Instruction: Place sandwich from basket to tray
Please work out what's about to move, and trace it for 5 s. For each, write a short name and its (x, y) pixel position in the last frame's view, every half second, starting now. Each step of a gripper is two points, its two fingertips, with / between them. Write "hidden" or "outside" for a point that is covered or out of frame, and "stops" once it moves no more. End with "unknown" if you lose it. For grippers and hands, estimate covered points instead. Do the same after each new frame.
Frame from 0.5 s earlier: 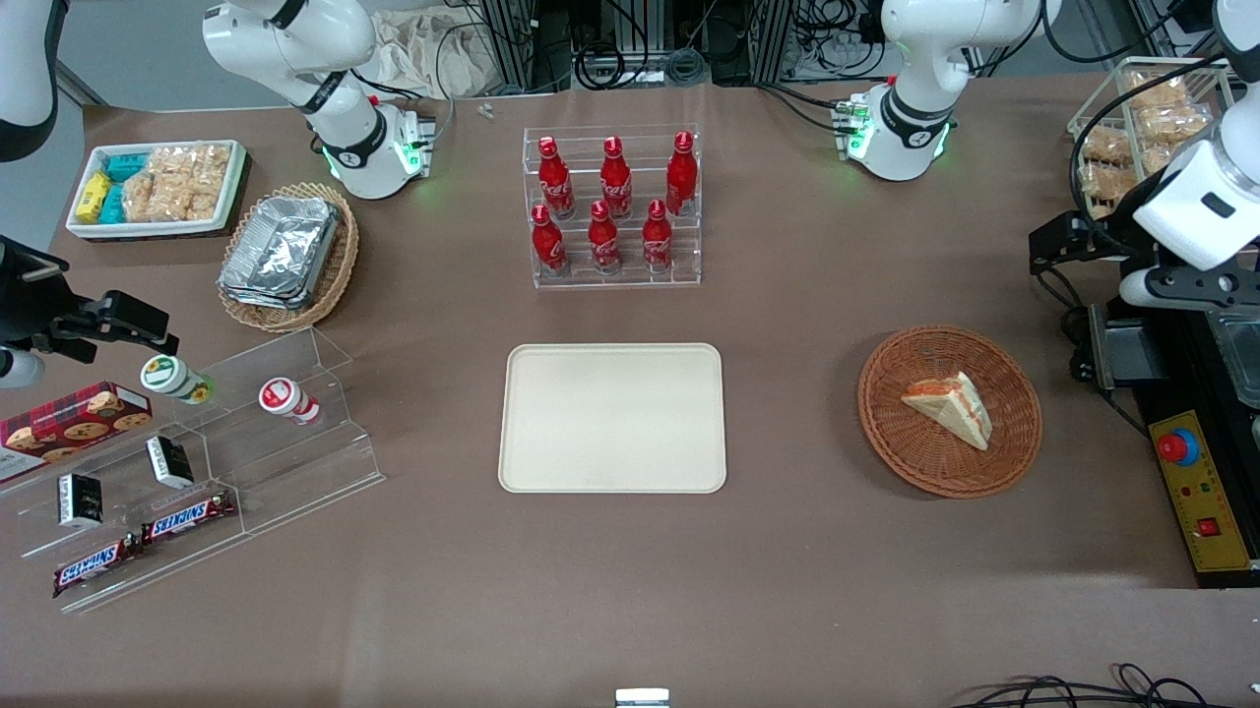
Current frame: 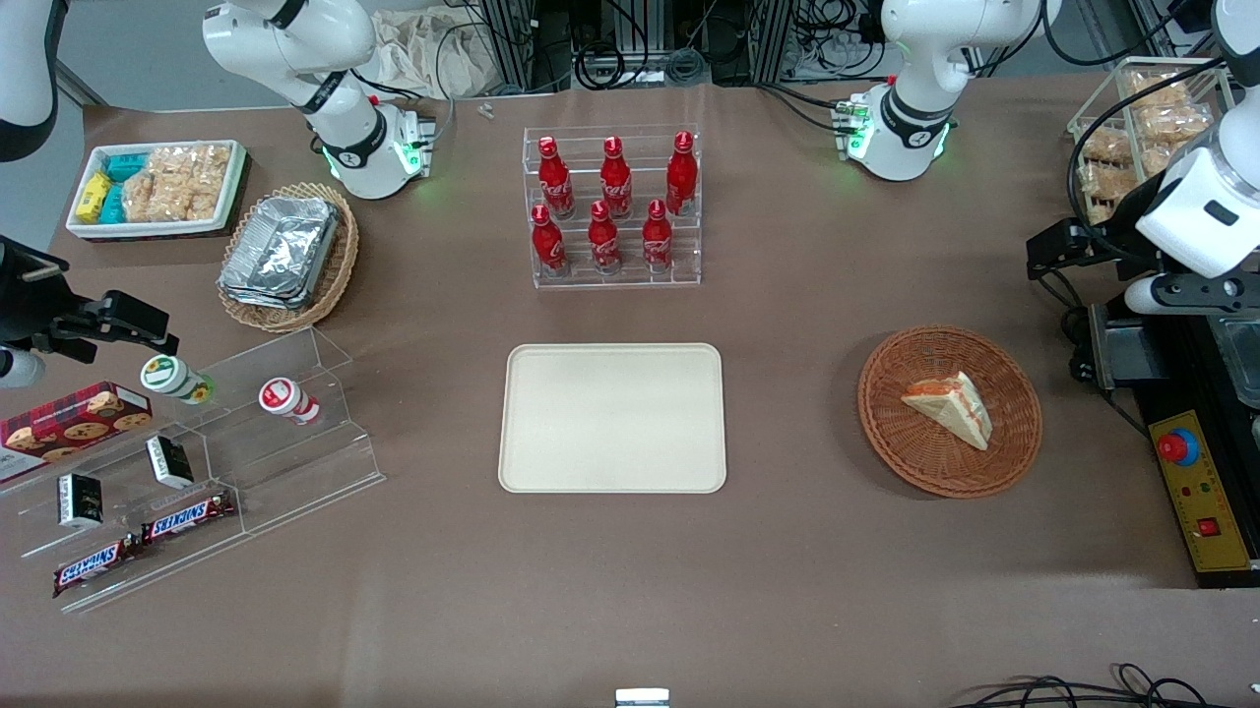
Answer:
triangular sandwich: (951, 407) (951, 407) (951, 407) (951, 407) (951, 407) (952, 383) (954, 353) (947, 329) (851, 358) (756, 388) (693, 408)
robot gripper: (1142, 293)/(1150, 305) (1098, 339)/(1106, 355) (1055, 386)/(1062, 405) (1011, 413)/(1019, 433) (998, 414)/(1005, 433) (984, 385)/(997, 403) (969, 350)/(988, 366) (947, 321)/(972, 334) (845, 351)/(872, 360) (744, 381)/(771, 386) (677, 403)/(706, 404)

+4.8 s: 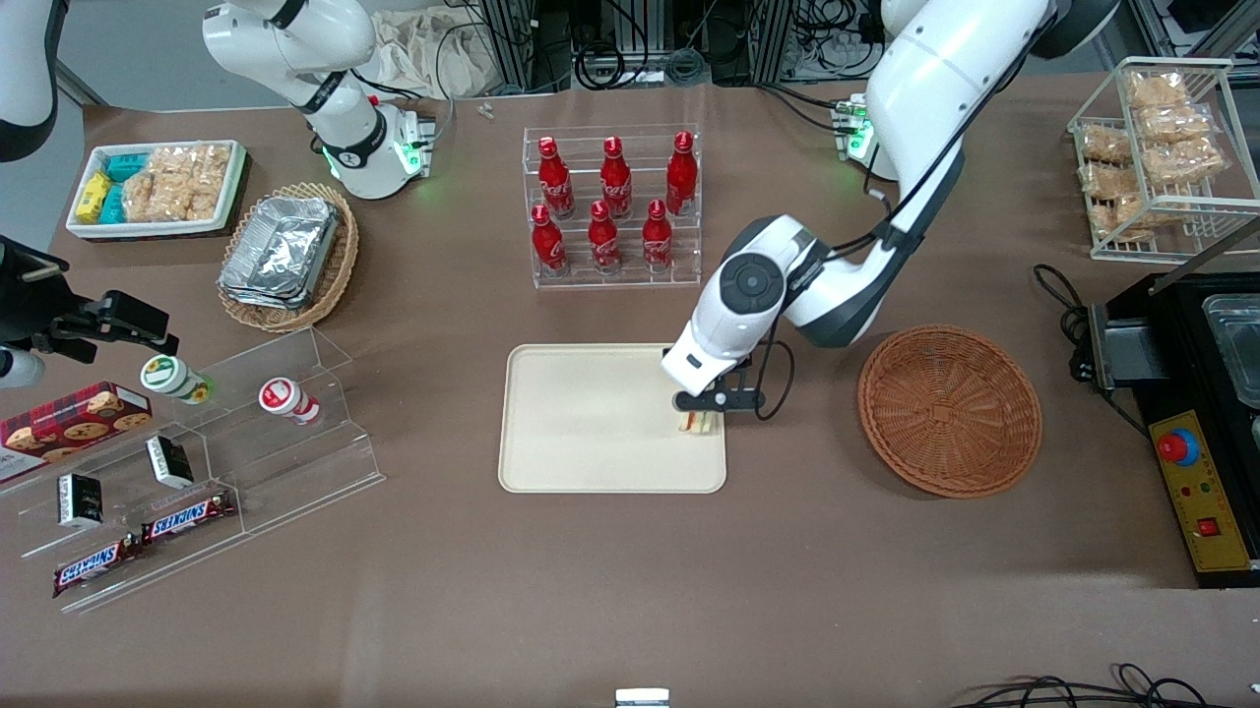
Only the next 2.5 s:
robot gripper: (677, 401)/(705, 403) (675, 406)/(707, 407) (673, 410)/(709, 411) (671, 415)/(711, 415) (813, 377)/(847, 381) (958, 338)/(988, 346)

